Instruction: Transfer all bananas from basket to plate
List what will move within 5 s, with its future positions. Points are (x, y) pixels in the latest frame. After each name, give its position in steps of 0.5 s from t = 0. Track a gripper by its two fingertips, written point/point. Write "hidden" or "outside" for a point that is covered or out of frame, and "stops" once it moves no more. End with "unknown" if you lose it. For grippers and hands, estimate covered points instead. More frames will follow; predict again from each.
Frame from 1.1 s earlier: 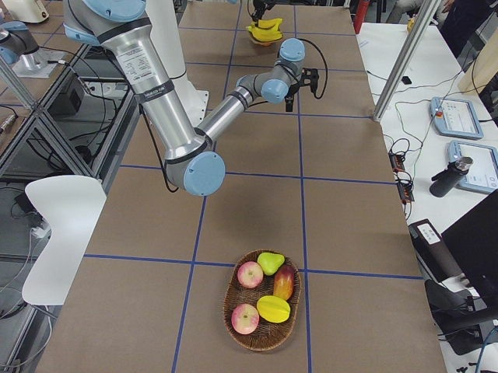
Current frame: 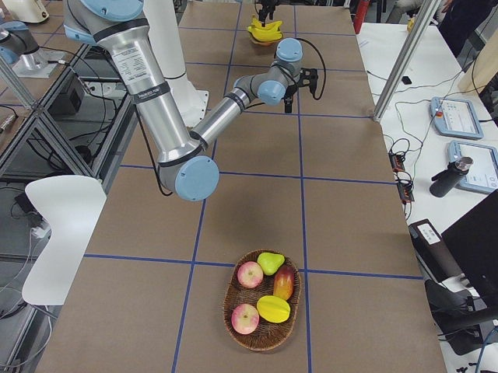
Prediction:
robot's left gripper: (270, 19)/(263, 26) (279, 11)/(273, 19) (285, 7)/(282, 14) (292, 6)/(291, 13) stops
robot's right gripper: (289, 93)/(288, 112) (297, 116)/(295, 136) (288, 160)/(288, 182) (275, 180)/(275, 202) (275, 183)/(275, 205) (283, 188)/(285, 210) (283, 192)/(287, 215) (281, 198)/(286, 222) stops

